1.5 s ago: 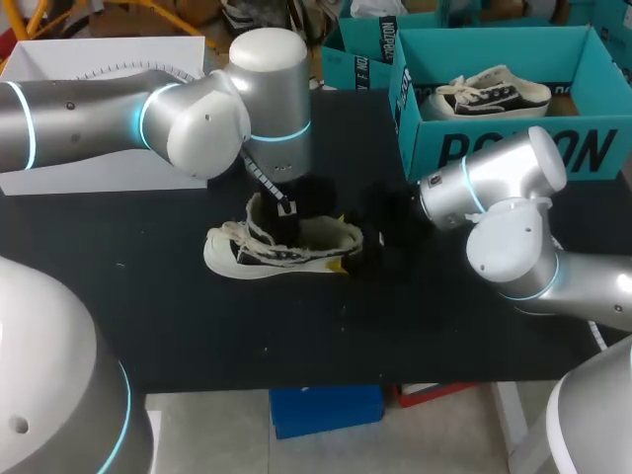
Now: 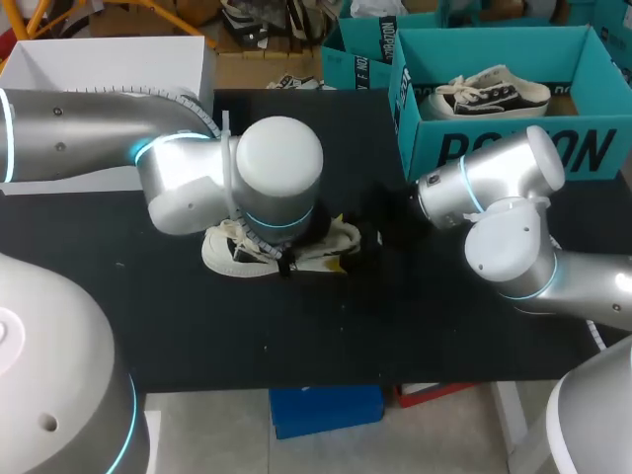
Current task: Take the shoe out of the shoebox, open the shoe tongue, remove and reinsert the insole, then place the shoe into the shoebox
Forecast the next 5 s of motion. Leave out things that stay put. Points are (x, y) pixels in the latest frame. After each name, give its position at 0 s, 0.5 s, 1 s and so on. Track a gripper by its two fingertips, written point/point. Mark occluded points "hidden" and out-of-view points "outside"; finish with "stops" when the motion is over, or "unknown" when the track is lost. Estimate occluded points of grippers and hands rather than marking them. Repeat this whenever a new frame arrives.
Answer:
robot's left gripper: (276, 254)/(277, 256) (277, 255)/(277, 256) (277, 255)/(277, 257) (277, 256)/(277, 257) (273, 256)/(273, 257) (272, 253)/(272, 254) (272, 250)/(272, 251) (273, 251)/(273, 252) (280, 248)/(280, 249) (288, 249)/(287, 250) (314, 229)/(307, 258)

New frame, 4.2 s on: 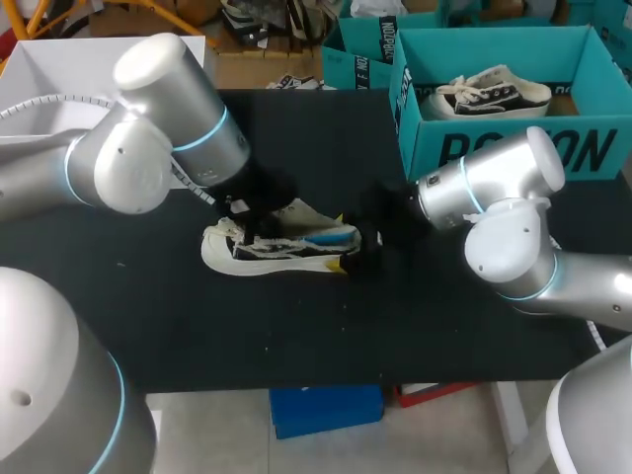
blue insole: (286, 246) (288, 246) (288, 246) (288, 246) (288, 246) (288, 245) (290, 243) (292, 239) (295, 228) (296, 220) (295, 213)
robot's left gripper: (285, 249)/(284, 250) (294, 238)/(293, 250) (324, 231)/(317, 260) (338, 235)/(334, 255) (335, 236)/(333, 248) (334, 240)/(334, 241) (329, 238)/(329, 239) (331, 229)/(330, 230) (319, 208)/(319, 209) (306, 194)/(305, 195) (306, 194)/(305, 195)

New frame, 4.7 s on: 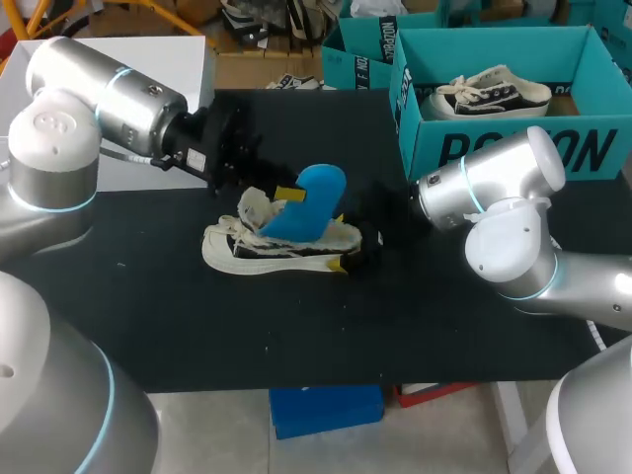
blue insole: (295, 219) (294, 209) (294, 199) (292, 188) (292, 177) stops
robot's left gripper: (306, 194)/(305, 195) (297, 184)/(296, 185) (288, 158)/(287, 158) (281, 133)/(280, 133) (273, 123)/(272, 123) stops
robot's right gripper: (326, 265)/(329, 235) (326, 265)/(329, 235) (326, 265)/(330, 235) (326, 265)/(329, 235) (326, 265)/(330, 235) (326, 265)/(329, 235) (327, 268)/(331, 233) (337, 265)/(340, 230) (347, 252)/(350, 216) (342, 247)/(343, 211) (333, 241)/(334, 205)

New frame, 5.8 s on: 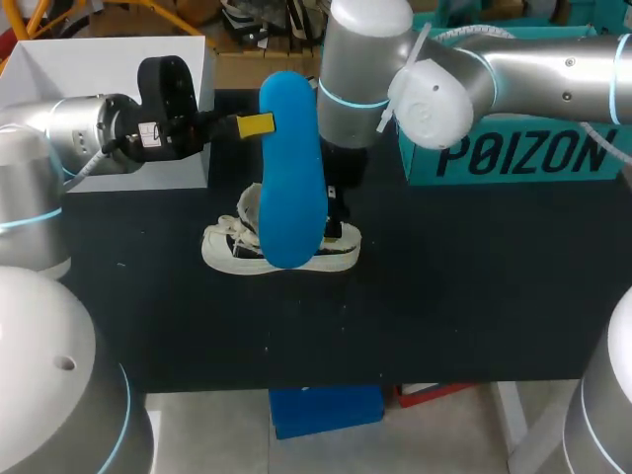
robot's right gripper: (326, 241)/(326, 205) (328, 241)/(328, 204) (344, 247)/(345, 209) (355, 255)/(357, 217) (357, 259)/(361, 222) (360, 262)/(363, 225) (357, 252)/(359, 215) (351, 235)/(351, 199) (330, 223)/(328, 188) (307, 229)/(305, 197) (299, 237)/(298, 213)

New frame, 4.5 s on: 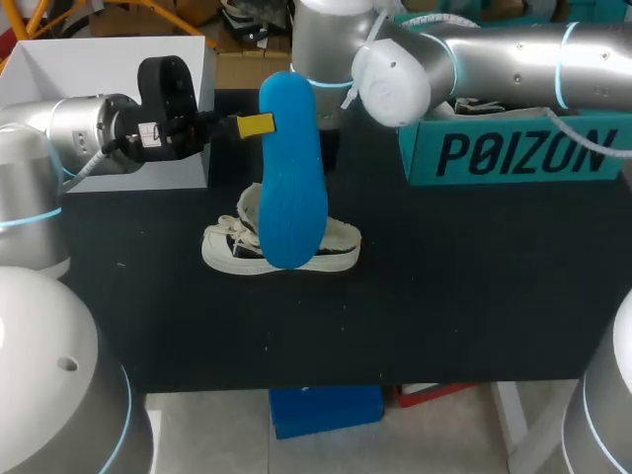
black and white sneaker: (281, 241) (281, 240) (282, 238) (284, 229) (294, 204) (307, 181) (309, 184) (307, 206) (305, 220) (304, 230) (303, 232)
robot's right gripper: (307, 229)/(305, 197) (299, 237)/(298, 213) (299, 227)/(299, 226) (298, 226)/(298, 225) (318, 193)/(319, 193) (332, 173)/(333, 172) (332, 182)/(333, 182) (328, 209)/(329, 209) (327, 229)/(328, 229) (319, 241)/(333, 241) (310, 210)/(358, 210)

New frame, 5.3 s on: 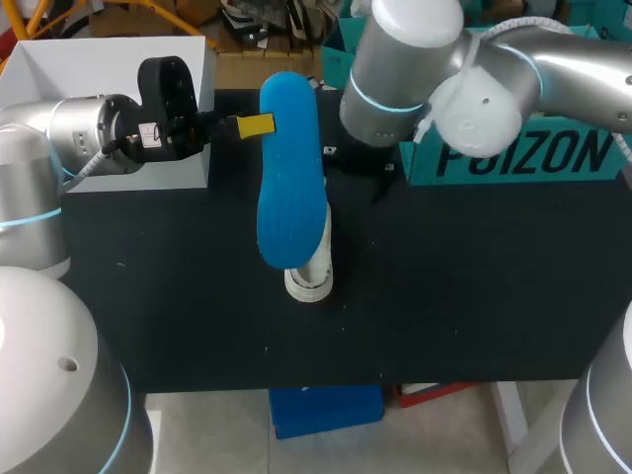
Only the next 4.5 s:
blue insole: (292, 173) (292, 173) (292, 173) (292, 173) (292, 173) (292, 173) (293, 172) (295, 165) (299, 176) (310, 176)
robot's left gripper: (274, 120)/(273, 120) (274, 120)/(273, 120) (274, 120)/(273, 120) (274, 120)/(273, 120) (274, 120)/(273, 120) (274, 120)/(273, 120) (274, 120)/(273, 120) (281, 135)/(280, 136) (289, 167)/(288, 169) (301, 179)/(301, 181)
robot's right gripper: (317, 196)/(366, 200) (335, 170)/(378, 183) (344, 173)/(381, 188) (348, 160)/(377, 183) (353, 163)/(372, 192) (360, 164)/(370, 192) (364, 160)/(375, 188) stops

